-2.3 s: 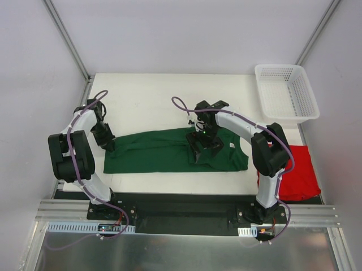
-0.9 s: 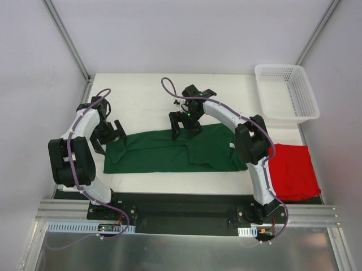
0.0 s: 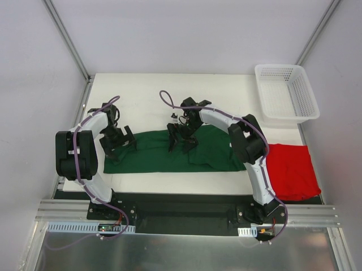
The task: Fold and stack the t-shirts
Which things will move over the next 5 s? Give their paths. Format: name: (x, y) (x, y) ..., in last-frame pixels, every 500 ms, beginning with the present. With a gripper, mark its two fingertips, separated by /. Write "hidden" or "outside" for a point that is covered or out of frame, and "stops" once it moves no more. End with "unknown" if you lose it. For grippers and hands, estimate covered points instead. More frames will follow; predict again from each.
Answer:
robot's left gripper: (119, 160)/(136, 150) (106, 164)/(126, 159) (97, 163)/(117, 161) (110, 160)/(113, 160) (109, 165)/(116, 163) (110, 165)/(110, 165) (98, 165)/(114, 163) (99, 164)/(120, 162) (104, 160)/(123, 162) (110, 124)/(132, 118) (103, 111)/(124, 105)
robot's right gripper: (170, 152)/(183, 153) (173, 160)/(186, 162) (176, 161)/(191, 162) (177, 161)/(192, 162) (178, 160)/(192, 161) (178, 160)/(192, 161) (178, 159)/(193, 161) (179, 160)/(193, 162) (179, 160)/(193, 162) (170, 136)/(183, 138) (166, 101)/(177, 104)

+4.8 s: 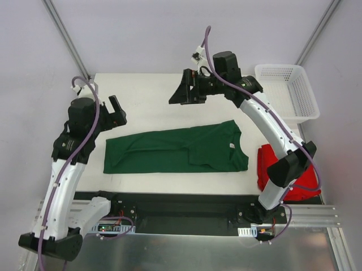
robot's left gripper: (102, 117)/(124, 112) (98, 106)/(120, 100) (92, 105)/(115, 100) (103, 110)/(125, 107) (108, 112)/(130, 110) (111, 113)/(133, 110) (112, 109)/(133, 105) (105, 89)/(129, 86) (77, 92)/(108, 96) (94, 105)/(115, 116) (98, 135)/(105, 156)
robot's right gripper: (169, 102)/(180, 103) (151, 109)/(163, 108) (243, 134)/(264, 135) (243, 138)/(261, 138) (243, 136)/(260, 135) stops

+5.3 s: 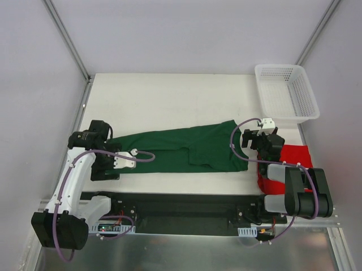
robot's left gripper: (105, 158)/(102, 179) (112, 146)/(114, 162) (113, 152)/(122, 163) (114, 158)/(122, 168) (116, 158)/(121, 164) (113, 157)/(115, 159) (104, 155)/(106, 158) (99, 158)/(100, 162) (102, 169)/(103, 172) (99, 171)/(100, 173) (90, 118)/(105, 133)

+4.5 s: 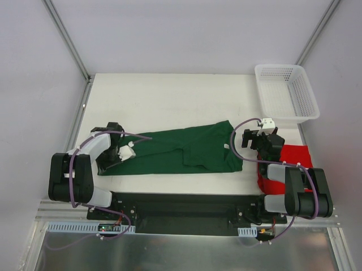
green t-shirt: (174, 151) (174, 151) (174, 151) (171, 151) (166, 147) stops
robot's left gripper: (100, 171)/(100, 173) (90, 119)/(104, 135) (99, 134)/(113, 144) (104, 138)/(114, 145) (108, 134)/(108, 134) (110, 133)/(111, 133) (114, 134)/(115, 134) stops
robot's right gripper: (243, 134)/(261, 132) (243, 134)/(261, 132) (243, 134)/(261, 132) (243, 134)/(261, 132) (243, 134)/(261, 132) (243, 134)/(261, 132) (243, 134)/(261, 132) (227, 96)/(246, 94) (214, 122)/(230, 121) (219, 126)/(234, 125) (219, 130)/(230, 130)

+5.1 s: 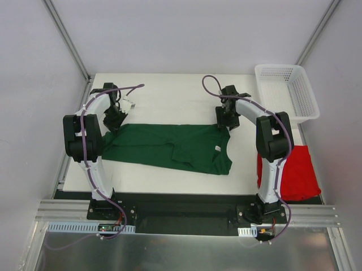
green t-shirt: (166, 146) (169, 147) (177, 143) (176, 141) (176, 142) (178, 140) stops
robot's left gripper: (116, 134)/(116, 134) (115, 134)/(116, 134) (116, 136)/(116, 137) (116, 128)/(116, 129) (100, 125)/(115, 134) (93, 150)/(109, 159) (94, 150)/(110, 158) (105, 140)/(117, 152) (111, 133)/(113, 144) (117, 140)/(118, 150) (117, 140)/(117, 150)
robot's right gripper: (220, 130)/(230, 129) (227, 130)/(227, 130) (230, 115)/(230, 115) (231, 120)/(231, 120) (233, 124)/(234, 124) (231, 115)/(231, 115) (223, 115)/(240, 111) (216, 135)/(233, 133) (212, 144)/(230, 142) (213, 147)/(230, 145) (213, 148)/(230, 146)

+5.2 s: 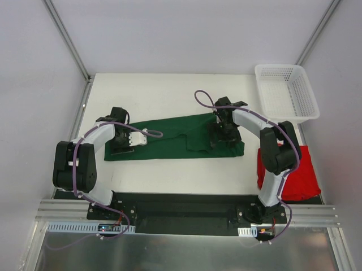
green t-shirt: (180, 138) (180, 138) (179, 138) (177, 141) (174, 143) (172, 147) (170, 148) (167, 150) (164, 152) stops
robot's left gripper: (117, 142)/(117, 153) (117, 142)/(117, 148) (113, 147)/(114, 147) (107, 147)/(107, 147) (103, 151)/(103, 151) (101, 163)/(101, 163) (99, 169)/(99, 169) (99, 172)/(99, 173) (96, 173)/(96, 180) (104, 114)/(114, 132) (123, 142)/(137, 149)
robot's right gripper: (213, 149)/(230, 147) (213, 150)/(230, 147) (213, 150)/(230, 148) (212, 151)/(229, 149) (211, 151)/(227, 149) (210, 148)/(226, 146) (209, 147)/(226, 146) (209, 141)/(224, 145) (211, 133)/(226, 137) (211, 134)/(226, 138) (193, 120)/(208, 119)

